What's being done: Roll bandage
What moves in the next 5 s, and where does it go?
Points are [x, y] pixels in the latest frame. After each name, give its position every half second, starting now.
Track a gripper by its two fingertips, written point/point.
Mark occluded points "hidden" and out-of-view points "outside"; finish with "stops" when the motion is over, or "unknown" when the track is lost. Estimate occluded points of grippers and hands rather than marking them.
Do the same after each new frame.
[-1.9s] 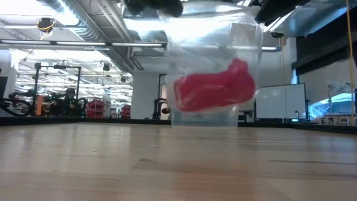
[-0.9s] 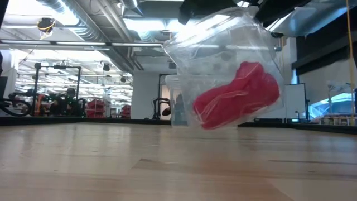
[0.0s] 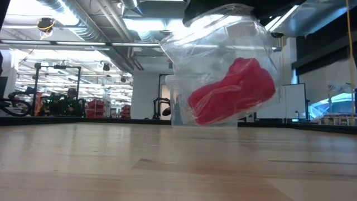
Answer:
clear zip bag: [222, 64] [226, 69] [230, 74] [244, 73] [261, 53] [259, 77] [259, 97] stops
red rolled bandage: [233, 92] [237, 97] [241, 102] [257, 99] [278, 77] [270, 102] [268, 123] stops
clear lid with black handle: [204, 79] [204, 79] [204, 79] [204, 79] [204, 79] [204, 79] [204, 79] [204, 79] [204, 79] [204, 79] [207, 71]
robot's left gripper: [250, 12]/[256, 5] [249, 13]/[250, 12] [245, 17]/[246, 16] [235, 28]/[237, 27] [214, 46]/[215, 44] [201, 59]/[203, 56] [180, 48]/[184, 48] [178, 74]/[180, 75] [185, 72]/[188, 71] stops
robot's right gripper: [254, 18]/[254, 18] [254, 18]/[254, 18] [256, 18]/[256, 18] [262, 17]/[262, 17] outside outside [234, 27]/[229, 30] [211, 58]/[212, 57] [203, 70]/[202, 74] [204, 75]/[203, 76] [205, 73]/[205, 74]

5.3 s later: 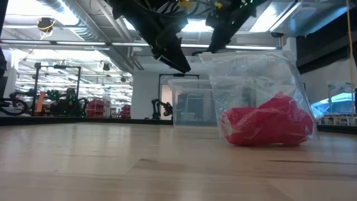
clear zip bag: [259, 97] [259, 97] [259, 97] [259, 97] [259, 97] [259, 97] [259, 97] [254, 86] [240, 57] [226, 29] [220, 42]
red rolled bandage: [268, 123] [268, 123] [268, 123] [268, 123] [268, 123] [268, 123] [268, 123] [262, 111] [246, 80] [230, 49] [220, 54]
clear lid with black handle: [212, 59] [238, 26] [279, 42] [300, 93] [284, 127] [290, 131] stops
robot's left gripper: [185, 72]/[188, 71] [179, 64]/[182, 62] [173, 46]/[176, 42] [182, 35]/[185, 30] [183, 35]/[186, 30] [180, 37]/[183, 32] [180, 37]/[184, 32] [181, 37]/[184, 31] [177, 38]/[180, 33] [170, 21]/[173, 16] [167, 25]/[173, 21]
robot's right gripper: [206, 54]/[206, 55] [227, 19]/[226, 20] [263, 29]/[262, 31] [267, 82]/[266, 83] [277, 92]/[273, 96] [314, 53]/[297, 69] [294, 60]/[277, 72] [296, 70]/[276, 80] [264, 61]/[262, 61] [239, 5]/[239, 5] [230, 26]/[230, 27]

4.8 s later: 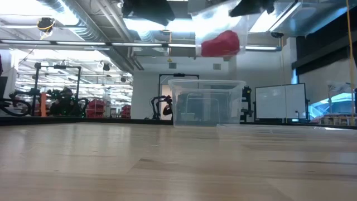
clear zip bag: [220, 30] [220, 59] [224, 83] [222, 92] [225, 96] [226, 98] [221, 104] stops
red rolled bandage: [221, 45] [220, 69] [223, 93] [221, 100] [225, 103] [225, 107] [219, 117] stops
clear lid with black handle: [290, 131] [290, 131] [290, 131] [290, 131] [290, 131] [290, 131] [290, 131] [290, 131] [290, 131] [290, 131] [277, 133]
robot's left gripper: [167, 24]/[173, 20] [168, 25]/[174, 21] [168, 25]/[174, 21] [168, 25]/[174, 21] [168, 25]/[174, 20] [168, 25]/[174, 21] [167, 26]/[173, 22] [167, 26]/[173, 22] [179, 45]/[184, 42] [184, 91]/[189, 92] [182, 102]/[188, 102]
robot's right gripper: [232, 14]/[232, 14] [227, 44]/[228, 44] [232, 68]/[232, 68] [230, 75]/[231, 75] [234, 79]/[237, 80] [232, 81]/[241, 84] [228, 76]/[237, 79] [230, 58]/[237, 60] [275, 61]/[274, 68] [289, 97]/[285, 101] [271, 128]/[268, 130]

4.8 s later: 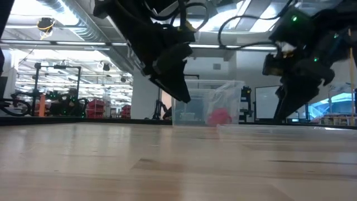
clear lid with black handle: [290, 131] [257, 135] [248, 138] [241, 141] [241, 141] [244, 137] [245, 119] [245, 99] [210, 50] [205, 15] [208, 6]
robot's left gripper: [182, 99]/[188, 101] [164, 116]/[170, 115] [160, 99]/[168, 97] [152, 113]/[161, 109] [149, 132]/[158, 126] [159, 143]/[168, 136] [159, 143]/[168, 137] [163, 119]/[169, 112] [160, 18]/[164, 13] [162, 8]/[166, 4] outside
robot's right gripper: [278, 117]/[275, 119] [250, 131]/[247, 134] [272, 101]/[268, 106] [345, 113]/[341, 128] [349, 135]/[354, 150] [327, 134]/[333, 149] [295, 91]/[295, 109] [293, 62]/[290, 67] [255, 36]/[254, 36] outside outside

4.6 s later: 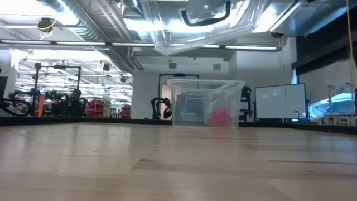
clear lid with black handle: [205, 8] [209, 5] [212, 2] [215, 0] hidden hidden hidden hidden hidden [179, 7] [182, 32]
robot's left gripper: outside outside outside outside outside outside outside outside outside outside [170, 31]/[171, 31]
robot's right gripper: outside outside outside outside outside outside outside outside outside outside [270, 59]/[273, 57]

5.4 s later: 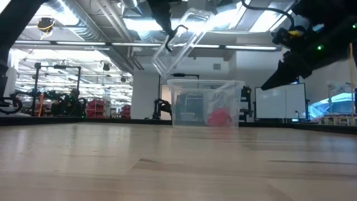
clear zip bag: [221, 104] [221, 104] [221, 104] [219, 104] [214, 104] [214, 104] [214, 104] [211, 104] [209, 104] stops
red rolled bandage: [219, 117] [219, 117] [219, 117] [217, 117] [212, 117] [212, 117] [212, 117] [209, 117] [206, 117] stops
clear lid with black handle: [183, 42] [183, 50] [187, 51] [192, 53] [193, 61] [182, 40] [177, 47] [186, 58] [190, 63] [189, 65] [188, 73]
clear plastic bin: [206, 103] [206, 103] [206, 103] [203, 103] [197, 103] [197, 103] [197, 103] [193, 103] [189, 103] stops
robot's left gripper: [170, 38]/[170, 38] [175, 51]/[175, 51] [179, 50]/[179, 50] [183, 50]/[184, 50] [183, 57]/[183, 57] [173, 37]/[173, 37] [167, 47]/[167, 46] [180, 55]/[180, 55] [187, 62]/[187, 62] [185, 62]/[185, 62] [184, 68]/[184, 68]
robot's right gripper: [262, 87]/[263, 85] [257, 84]/[261, 83] [254, 88]/[258, 86] [235, 96]/[238, 94] [232, 94]/[234, 93] [233, 97]/[235, 95] [233, 97]/[235, 95] [228, 93]/[230, 92] [229, 94]/[230, 93] [229, 96]/[231, 95] [227, 97]/[228, 96]

